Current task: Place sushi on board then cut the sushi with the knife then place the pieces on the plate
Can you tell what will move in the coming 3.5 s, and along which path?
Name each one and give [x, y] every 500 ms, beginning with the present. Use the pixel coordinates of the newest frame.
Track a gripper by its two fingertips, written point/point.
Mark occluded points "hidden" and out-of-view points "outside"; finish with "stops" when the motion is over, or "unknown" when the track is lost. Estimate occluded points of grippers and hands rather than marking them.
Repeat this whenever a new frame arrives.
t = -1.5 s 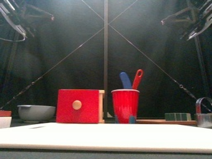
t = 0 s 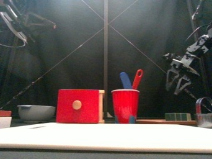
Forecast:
green toy sushi roll: [178, 117] [178, 117] [178, 117] [177, 117] [177, 99] [175, 85] [164, 86] [157, 86]
robot's left gripper: [50, 28]/[50, 28] [50, 29]/[50, 29] [50, 29]/[50, 29] [49, 32]/[49, 32] [49, 34]/[49, 34] [49, 34]/[49, 34] [48, 37]/[48, 37] [45, 42]/[45, 42]
robot's right gripper: [167, 90]/[175, 95] [169, 108]/[178, 110] [171, 118]/[179, 119] [168, 119]/[175, 119] [170, 107]/[176, 109] [167, 83]/[177, 90] [170, 79]/[183, 87] [135, 79]/[149, 88]

